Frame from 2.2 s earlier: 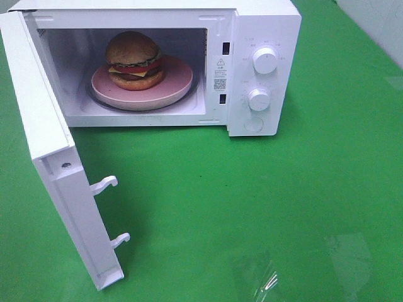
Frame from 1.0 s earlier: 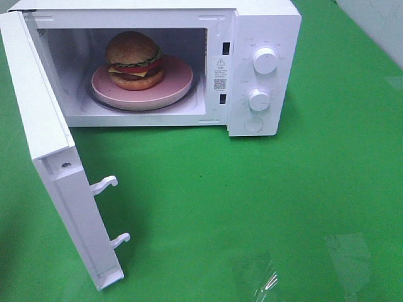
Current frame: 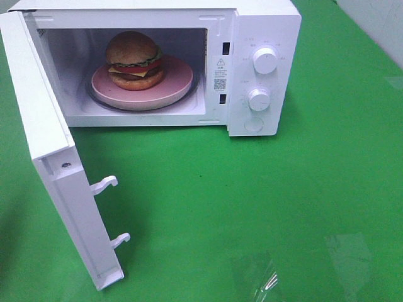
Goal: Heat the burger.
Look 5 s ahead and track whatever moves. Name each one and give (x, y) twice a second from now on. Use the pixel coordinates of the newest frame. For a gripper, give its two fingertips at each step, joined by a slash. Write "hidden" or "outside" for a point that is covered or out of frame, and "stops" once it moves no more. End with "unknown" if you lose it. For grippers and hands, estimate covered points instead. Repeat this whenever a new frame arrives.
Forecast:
white microwave door: (54, 147) (54, 147) (54, 147) (85, 130) (118, 101) (128, 83) (129, 80) stops
left gripper: outside outside (12, 115)/(0, 112) (52, 99)/(5, 97) (99, 91)/(48, 90) (139, 81)/(89, 80) (164, 73)/(114, 73) (185, 68)/(135, 69) (202, 68)/(151, 69) (207, 66)/(158, 67) (207, 81)/(157, 79)

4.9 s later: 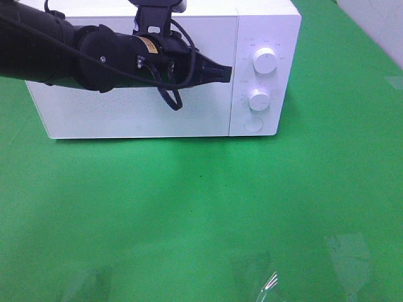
left gripper: (208, 69)/(159, 68) (205, 132)/(150, 122) (193, 172)/(134, 156) (150, 166)/(88, 152) (74, 121)/(6, 123) outside outside outside outside outside outside

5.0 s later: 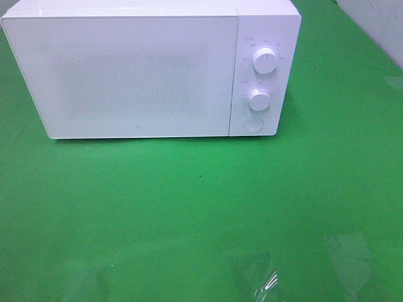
right gripper: outside outside outside outside outside outside outside (379, 76)/(402, 79) (357, 79)/(402, 83) (328, 97)/(384, 101) (291, 113)/(345, 117)

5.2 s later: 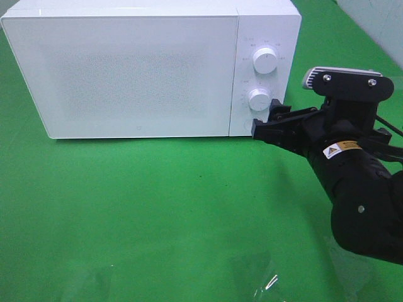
right gripper: (274, 106)/(327, 109) (242, 104)/(293, 106) (232, 101)/(282, 102) (235, 96)/(283, 97) (237, 95)/(283, 96) (243, 97)/(277, 98) (249, 95)/(269, 102) (253, 92)/(265, 106) (259, 90)/(258, 109) stops

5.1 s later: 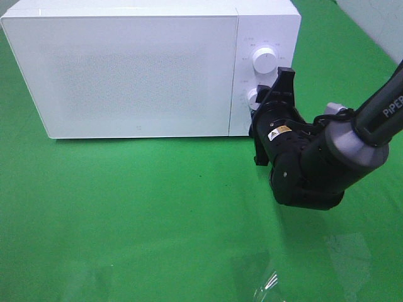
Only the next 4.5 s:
right gripper: (260, 90)/(258, 109) (266, 93)/(261, 132) (277, 82)/(280, 131) (280, 94)/(297, 130) (282, 119)/(313, 137) (297, 160)/(337, 167) (354, 175)/(392, 181) outside outside outside

